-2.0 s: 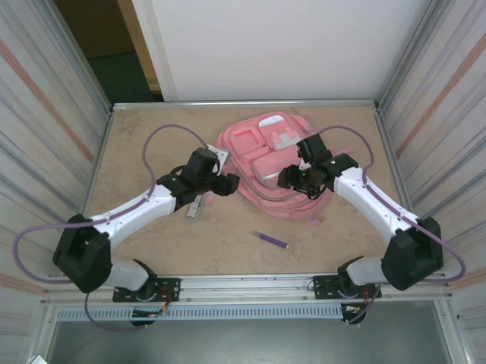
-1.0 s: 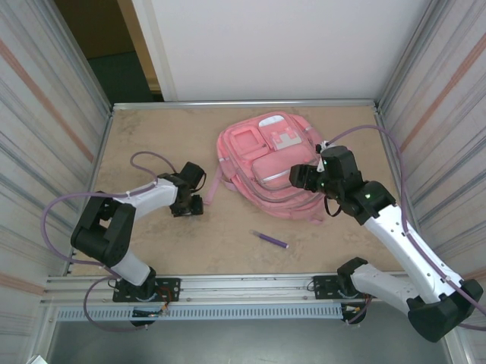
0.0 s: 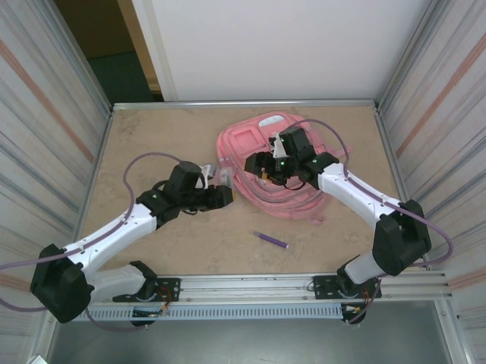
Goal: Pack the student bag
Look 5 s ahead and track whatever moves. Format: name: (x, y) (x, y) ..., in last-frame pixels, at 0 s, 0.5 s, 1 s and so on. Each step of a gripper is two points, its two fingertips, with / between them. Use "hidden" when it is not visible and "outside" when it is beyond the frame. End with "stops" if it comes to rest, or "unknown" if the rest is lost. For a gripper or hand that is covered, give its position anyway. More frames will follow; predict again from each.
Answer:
small clear plastic case: (226, 181) (250, 186) hidden (290, 183) (328, 187) (326, 192) (325, 197) (318, 192) (310, 185) (302, 178) (293, 167)
robot's left gripper: (227, 197)/(235, 195) (250, 197)/(258, 197) (254, 193)/(264, 193) (259, 178)/(271, 190) (282, 180)/(285, 201) (288, 182)/(288, 182) (290, 167)/(294, 182) (289, 169)/(291, 175) (294, 168)/(294, 168) (294, 156)/(294, 156) (296, 155)/(297, 155)
robot's right gripper: (243, 168)/(256, 175) (245, 172)/(256, 181) (251, 180)/(255, 182) (295, 166)/(298, 169) (336, 174)/(338, 178) (332, 183)/(334, 187) (330, 184)/(332, 188) (330, 184)/(332, 188) (325, 180)/(327, 184) (303, 167)/(305, 173) (298, 156)/(299, 162)

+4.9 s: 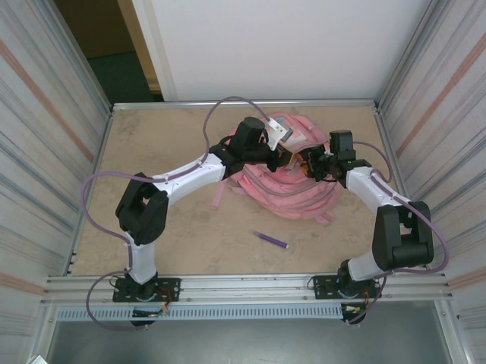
pink backpack: (284, 166) (283, 167) (279, 166) (275, 162) (272, 159) (271, 158) (271, 161) (272, 166) (272, 171) stops
purple pen: (270, 240) (270, 240) (270, 240) (270, 240) (270, 239) (268, 237) (272, 224) (280, 202) (288, 181) hidden hidden
robot's left gripper: (296, 153)/(296, 154) (296, 156)/(296, 156) (293, 156)/(294, 156) (285, 153)/(286, 153) (272, 152)/(272, 152) (270, 155)/(270, 155) (269, 153)/(270, 153) (278, 162)/(278, 162) (284, 166)/(284, 166) (284, 166)/(284, 166) (260, 168)/(270, 174)
robot's right gripper: (297, 154)/(300, 164) (290, 158)/(291, 163) (292, 162)/(296, 169) (282, 199)/(295, 201) (263, 244)/(277, 236) (265, 247)/(270, 244) (268, 215)/(271, 214) (288, 179)/(290, 181) (286, 168)/(289, 175) (297, 170)/(304, 180) (302, 179)/(315, 184)

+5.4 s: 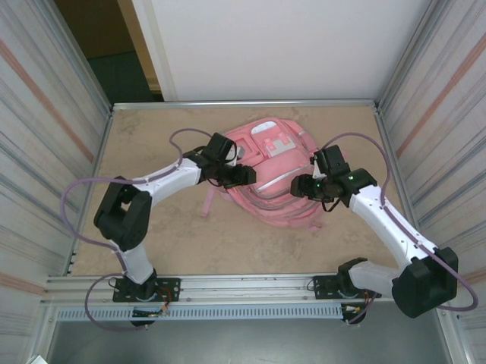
pink backpack: (273, 172) (270, 170) (258, 167) (254, 168) (256, 169) stops
robot's left gripper: (246, 182)/(257, 179) (254, 178)/(254, 178) (248, 184)/(248, 183) (251, 182)/(251, 182) (257, 185)/(257, 185) (258, 185)/(258, 185) (257, 185)/(258, 185) (253, 183)/(253, 182) (243, 179)/(243, 179) (232, 190)/(241, 181) (247, 193)/(248, 192)
robot's right gripper: (293, 188)/(308, 191) (296, 184)/(302, 186) (281, 158)/(288, 161) (259, 191)/(272, 194) (254, 192)/(266, 199) (261, 195)/(268, 198) (264, 196)/(273, 199) (265, 195)/(266, 195) (263, 203)/(263, 203) (254, 211)/(254, 211) (252, 212)/(253, 212)

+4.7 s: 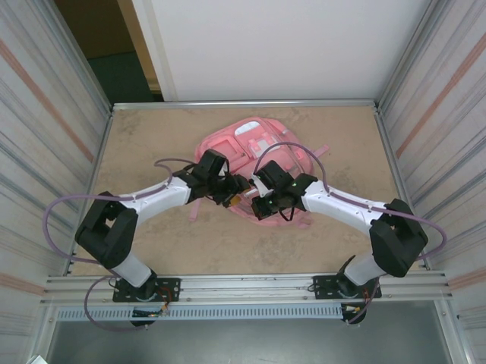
robot's left gripper: (242, 196)/(251, 188) (251, 192)/(251, 191) (252, 193)/(252, 192) (239, 187)/(240, 186) (211, 177)/(216, 169) (219, 197)/(227, 186) (234, 192)/(241, 182) (238, 188)/(245, 178) (247, 188)/(254, 179) (252, 187)/(253, 187) (243, 183)/(243, 183)
robot's right gripper: (253, 211)/(253, 211) (251, 216)/(257, 214) (258, 209)/(263, 208) (266, 202)/(266, 202) (256, 200)/(256, 200) (234, 203)/(234, 203) (238, 208)/(249, 205) (244, 201)/(258, 198) (252, 203)/(256, 202) (258, 203)/(260, 203) (263, 200)/(264, 200)

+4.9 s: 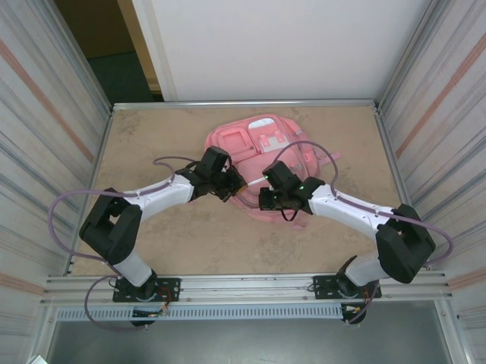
pink backpack: (262, 167) (254, 172) (252, 175) (251, 176) (247, 172) (248, 165) (251, 163) (250, 162) stops
robot's left gripper: (247, 184)/(247, 184) (223, 177)/(223, 177) (207, 178)/(212, 171) (219, 197)/(224, 190) (213, 183)/(214, 183) (207, 175)/(212, 169) (216, 189)/(223, 181) (225, 186)/(231, 178) (226, 179)/(227, 179) stops
robot's right gripper: (260, 201)/(262, 201) (264, 199)/(265, 199) (243, 210)/(245, 210) (236, 211)/(237, 211) (251, 202)/(252, 202) (247, 206)/(252, 207) (235, 203)/(245, 201) (232, 200)/(240, 198) (231, 197)/(242, 196) (226, 191)/(233, 191) (237, 191)/(238, 191)

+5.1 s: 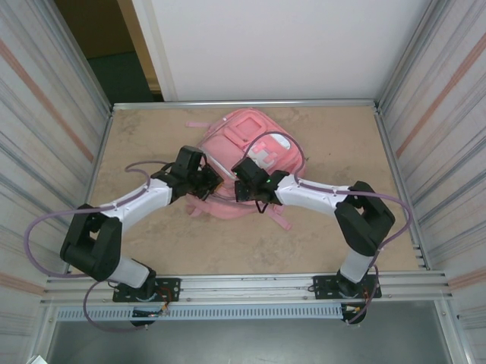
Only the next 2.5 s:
robot's left gripper: (223, 181)/(223, 180) (209, 183)/(220, 173) (162, 173)/(191, 177) (149, 178)/(176, 182) (153, 175)/(178, 179) (154, 165)/(179, 169)
robot's right gripper: (241, 189)/(242, 189) (257, 184)/(270, 183) (311, 158)/(340, 161) (332, 186)/(358, 192) (327, 168)/(351, 172) (324, 166)/(348, 168)

